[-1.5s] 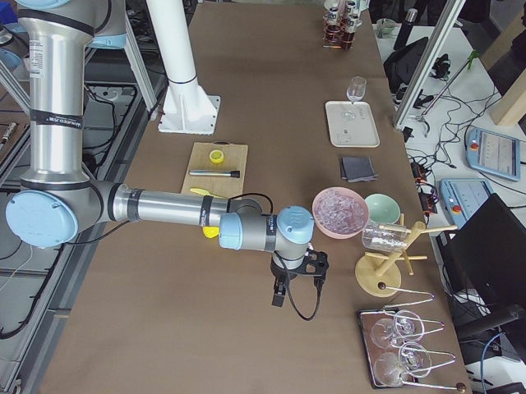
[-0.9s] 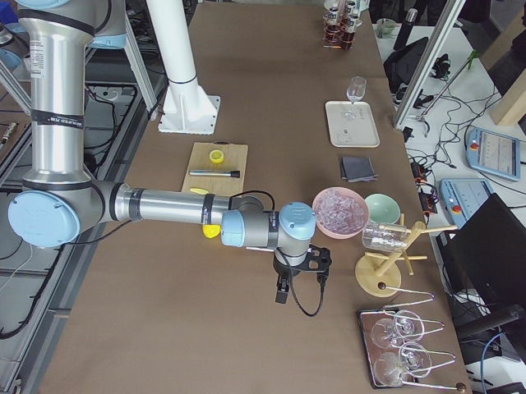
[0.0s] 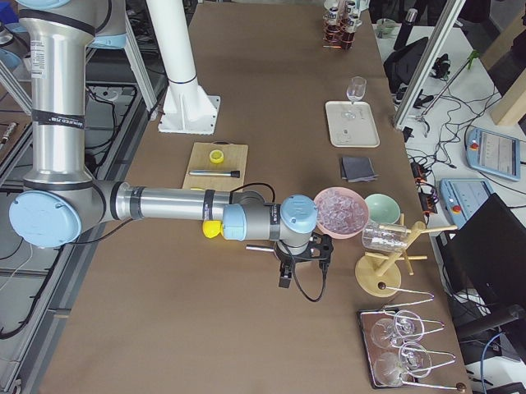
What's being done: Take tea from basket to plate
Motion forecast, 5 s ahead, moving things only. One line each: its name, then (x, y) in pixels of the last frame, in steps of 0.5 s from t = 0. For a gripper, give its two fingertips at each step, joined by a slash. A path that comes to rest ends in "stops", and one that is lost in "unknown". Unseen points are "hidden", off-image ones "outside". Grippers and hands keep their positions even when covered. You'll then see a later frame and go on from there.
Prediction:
robot's left gripper: outside/(280, 1) outside/(280, 0) outside/(280, 0) outside/(280, 1) outside/(280, 1) outside/(280, 0) outside outside outside outside outside
robot's right gripper: (289, 253)/(285, 281) (289, 252)/(285, 279) (290, 249)/(287, 277) (292, 230)/(293, 256) (302, 199)/(309, 223) (305, 177)/(318, 196) (300, 153)/(316, 168) (295, 135)/(313, 147) (295, 125)/(314, 136) (298, 121)/(319, 129) (302, 119)/(323, 126)

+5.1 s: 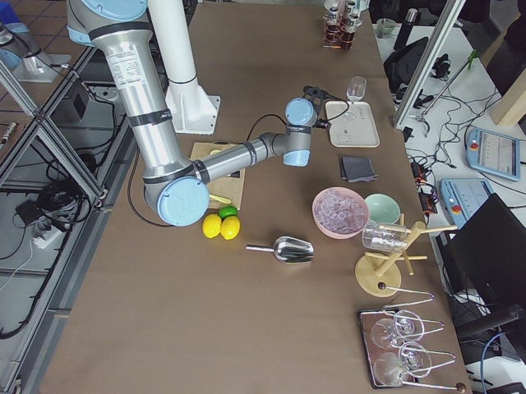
tea bottle with white cap: (348, 31) (348, 31) (348, 31) (337, 38) (324, 46) (311, 53) (301, 74) (292, 95) (297, 113) stops
copper wire basket: (339, 30) (339, 30) (339, 30) (327, 35) (314, 41) (300, 47) (290, 65) (282, 86) (287, 102) stops
tea bottle with white cap: (331, 24) (331, 24) (331, 24) (320, 30) (306, 37) (293, 44) (283, 65) (274, 86) (276, 103) stops
tea bottle with white cap: (347, 21) (347, 21) (347, 21) (337, 27) (325, 33) (313, 39) (304, 59) (296, 80) (298, 94) stops
robot's left gripper: outside outside outside outside outside outside (296, 36)/(301, 35) (293, 60)/(298, 59) (288, 68)/(293, 68) stops
robot's right gripper: (302, 119)/(323, 126) (298, 111)/(319, 119) (291, 96)/(311, 104) (290, 92)/(311, 97) (290, 93)/(311, 98) (290, 92)/(311, 97) (291, 92)/(312, 97) (292, 92)/(313, 98) (292, 92)/(313, 98) (289, 93)/(309, 98) (282, 91)/(301, 97)

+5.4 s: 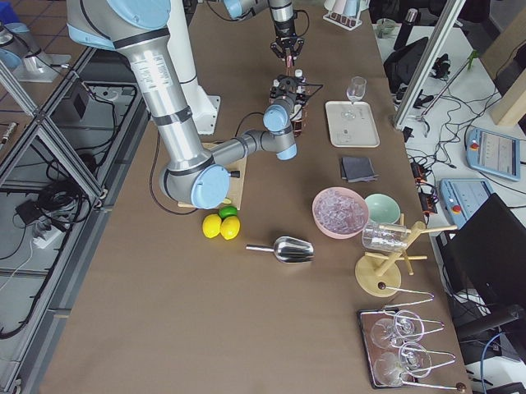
tea bottle with white cap: (297, 113) (297, 113) (297, 113) (297, 113) (297, 113) (298, 111) (300, 105) (303, 100) (310, 89) (323, 89) (336, 90)
copper wire basket: (288, 102) (288, 102) (288, 102) (288, 102) (288, 102) (288, 102) (288, 102) (288, 102) (288, 102) (289, 93) (290, 84)
tea bottle with white cap: (277, 103) (277, 103) (277, 103) (277, 103) (277, 103) (277, 103) (277, 103) (277, 103) (277, 103) (279, 94) (280, 85)
tea bottle with white cap: (298, 94) (298, 94) (298, 94) (298, 94) (298, 94) (298, 94) hidden hidden hidden hidden (302, 72)
robot's left gripper: (289, 68)/(294, 67) (289, 68)/(294, 67) (290, 67)/(295, 66) (290, 67)/(295, 66) (290, 67)/(295, 66) (290, 67)/(295, 66) (290, 66)/(295, 66) (290, 66)/(295, 66) (290, 66)/(295, 65) (294, 57)/(299, 56) (296, 43)/(301, 42)
robot's right gripper: (283, 88)/(303, 93) (285, 90)/(305, 93) (286, 93)/(305, 96) (289, 93)/(301, 95) (290, 94)/(300, 95) (292, 95)/(299, 96) (297, 92)/(304, 93) (301, 80)/(308, 81) (312, 65)/(319, 67) (328, 65)/(336, 68) (344, 66)/(351, 68)

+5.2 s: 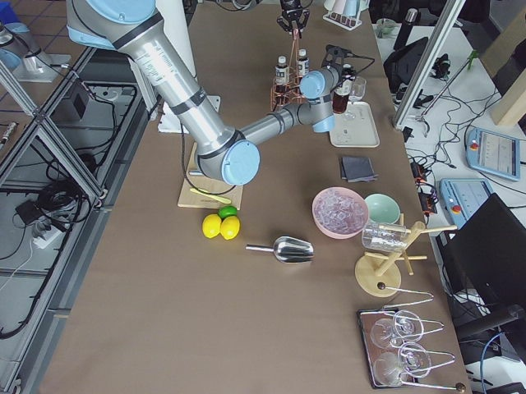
tea bottle with white cap: (342, 90) (350, 108) (354, 114) (356, 115) (353, 115) (350, 116) stops
copper wire basket: (291, 80) (314, 45) (333, 32) (349, 30) (350, 31) (348, 33) stops
tea bottle with white cap: (281, 80) (304, 44) (323, 30) (339, 28) stops
tea bottle with white cap: (302, 72) (321, 37) (338, 24) (353, 22) stops
robot's left gripper: (299, 32)/(304, 31) (315, 0)/outside outside outside outside outside outside outside outside outside outside
robot's right gripper: (344, 73)/(351, 75) (351, 89)/(358, 91) (358, 93)/(364, 96) (360, 94)/(367, 97) (355, 93)/(361, 96) (352, 93)/(358, 96) (348, 93)/(357, 98) (340, 86)/(356, 95) (338, 86)/(356, 96) (328, 93)/(346, 104) (330, 121)/(342, 139)

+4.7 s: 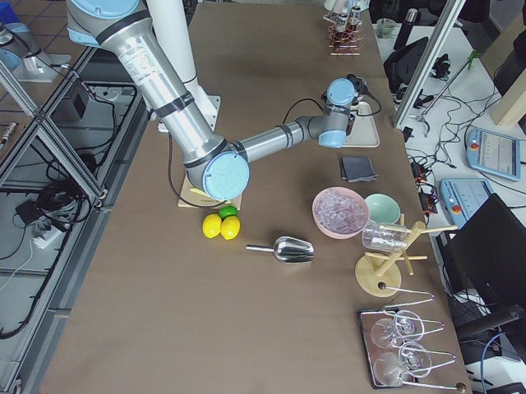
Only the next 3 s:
robot's right gripper: (328, 101)/(344, 114) (323, 136)/(331, 156) (286, 184)/(293, 205) (268, 224)/(269, 248) (266, 252)/(265, 279) (269, 261)/(269, 288) (270, 263)/(269, 290)

